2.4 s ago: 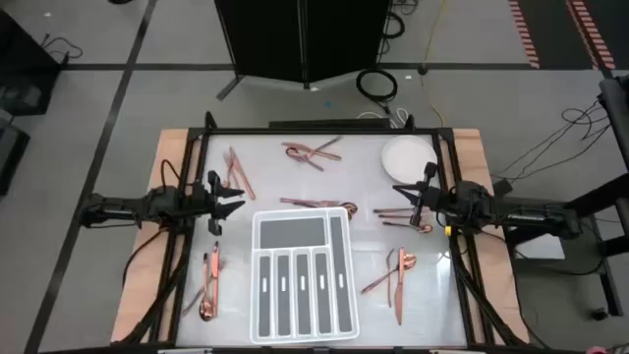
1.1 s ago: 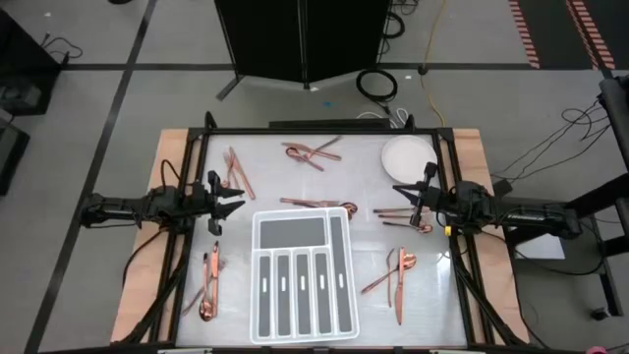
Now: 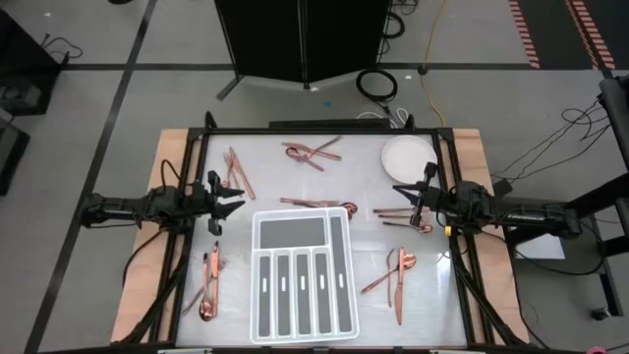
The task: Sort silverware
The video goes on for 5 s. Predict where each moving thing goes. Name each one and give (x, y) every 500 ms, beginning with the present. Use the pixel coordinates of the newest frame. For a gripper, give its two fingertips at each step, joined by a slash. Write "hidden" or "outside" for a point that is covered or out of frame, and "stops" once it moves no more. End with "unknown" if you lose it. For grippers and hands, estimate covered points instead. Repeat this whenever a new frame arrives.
robot's left gripper: (245, 193)/(246, 203) (246, 193)/(246, 203) (245, 193)/(246, 203) (248, 206)/(247, 216) (251, 189)/(252, 198) (255, 209)/(257, 218) (230, 242)/(237, 247) (225, 281)/(234, 284) (218, 296)/(227, 298) (211, 288)/(221, 291) (216, 286)/(225, 288)
robot's right gripper: (392, 187)/(392, 187) (392, 187)/(392, 187) (393, 186)/(393, 186) (394, 186)/(394, 186) (400, 176)/(400, 176) (388, 185)/(388, 185) (378, 193)/(378, 193) (364, 206)/(364, 206) stops

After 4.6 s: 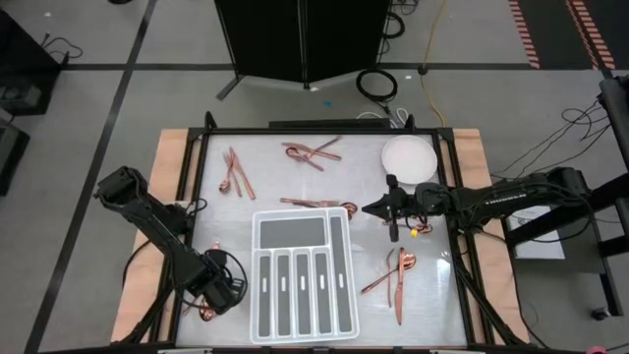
robot's left gripper: (211, 288)/(221, 290) (216, 286)/(225, 288) (216, 290)/(225, 292) (215, 284)/(224, 287) (212, 285)/(222, 287) (211, 285)/(220, 287) (211, 286)/(219, 288) (215, 287)/(216, 287) (219, 286)/(220, 286) (224, 282)/(225, 282) (223, 280)/(224, 280)

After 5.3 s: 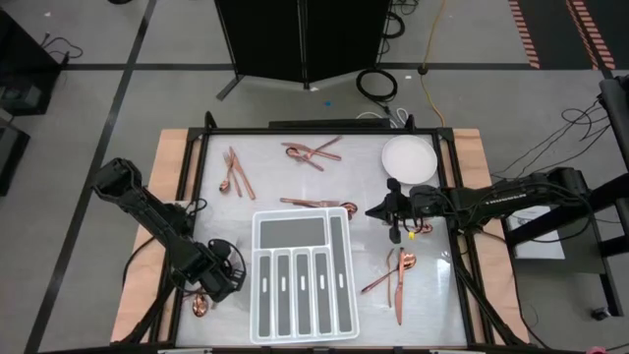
copper knife: (225, 274) (226, 274) (227, 273) (233, 268) (235, 265) stops
robot's left gripper: (223, 277)/(226, 278) (222, 278)/(226, 280) (226, 279)/(227, 279) (231, 276)/(231, 276) (233, 273)/(233, 273) (236, 271)/(236, 271) (238, 267)/(238, 267) stops
robot's right gripper: (365, 213)/(365, 213) (365, 213)/(365, 213) (366, 214)/(366, 214) (366, 214)/(366, 214) (351, 216)/(351, 216) (296, 225)/(295, 223) (272, 224)/(270, 220) (271, 232)/(265, 221) (262, 236)/(257, 226) (260, 233)/(260, 232) (260, 236)/(260, 236)

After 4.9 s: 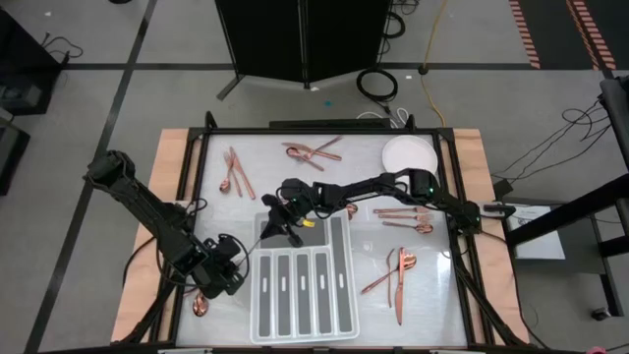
copper knife: (237, 261) (237, 260) (238, 261) (236, 260) (254, 278) (271, 295) (266, 293) stops
robot's left gripper: (237, 267)/(239, 270) (234, 262)/(240, 271) (238, 267)/(238, 268) (236, 265)/(237, 266) (272, 289)/(273, 289) (274, 303)/(275, 303) (266, 300)/(267, 300) (265, 296)/(266, 296) (262, 299)/(267, 298) (260, 298)/(266, 299) (282, 220)/(286, 225)
robot's right gripper: (260, 236)/(260, 236) (259, 237)/(259, 237) (259, 237)/(259, 237) (277, 225)/(273, 220) (342, 229)/(338, 225) (371, 225)/(369, 223) (373, 226)/(371, 223) (373, 226)/(371, 223) (373, 226)/(371, 223) (372, 225)/(370, 222) (362, 206)/(361, 203)

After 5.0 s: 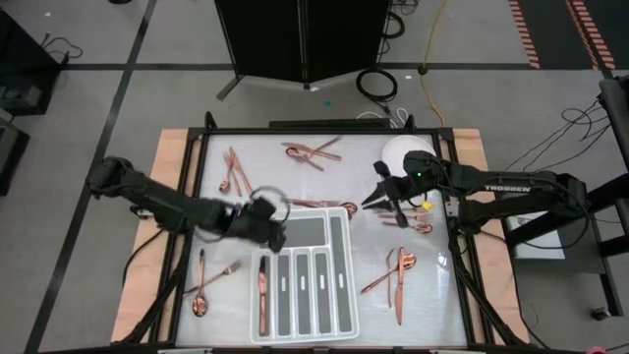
copper knife: (242, 173) (242, 173) (242, 173) (242, 173) (242, 173) (243, 173) (249, 174) (256, 173) (259, 174) (262, 175) (266, 179)
robot's left gripper: (282, 220)/(286, 225) (265, 172)/(270, 176) (240, 178)/(247, 179) (240, 175)/(247, 176) (243, 182)/(250, 181) (244, 182)/(248, 182) (247, 182)/(250, 183) (251, 181)/(253, 182) (252, 179)/(254, 180) (253, 181)/(255, 183) (259, 187)/(261, 189)
robot's right gripper: (362, 206)/(361, 203) (355, 200)/(355, 197) (332, 187)/(332, 185) (329, 188)/(329, 185) (335, 196)/(335, 194) (335, 198)/(335, 195) (335, 198)/(335, 196) (335, 198)/(335, 196) (335, 197)/(335, 195) (318, 187)/(318, 185) (289, 192)/(289, 188)

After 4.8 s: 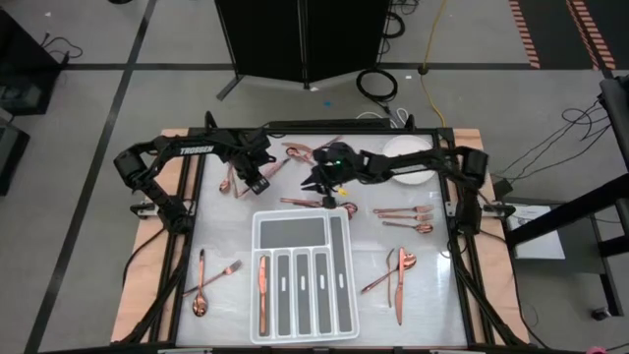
copper knife: (263, 177) (270, 183) (272, 185) (272, 190) (273, 190) (275, 188) (275, 187) (277, 188) (280, 191) (288, 194) (290, 193)
robot's left gripper: (255, 184)/(257, 185) (262, 187)/(264, 189) (263, 188)/(265, 190) (264, 188)/(265, 190) (268, 182)/(272, 186) (272, 182)/(277, 189) (271, 187)/(276, 194) (273, 190)/(273, 191) (280, 192)/(280, 192) (287, 189)/(287, 189) (285, 192)/(285, 192)
robot's right gripper: (300, 188)/(300, 185) (278, 187)/(277, 183) (282, 184)/(281, 175) (279, 189)/(277, 180) (289, 192)/(287, 183) (309, 187)/(307, 178) (323, 184)/(321, 175) (325, 181)/(323, 171) (313, 185)/(311, 175) (304, 185)/(303, 176) (321, 186)/(320, 177)

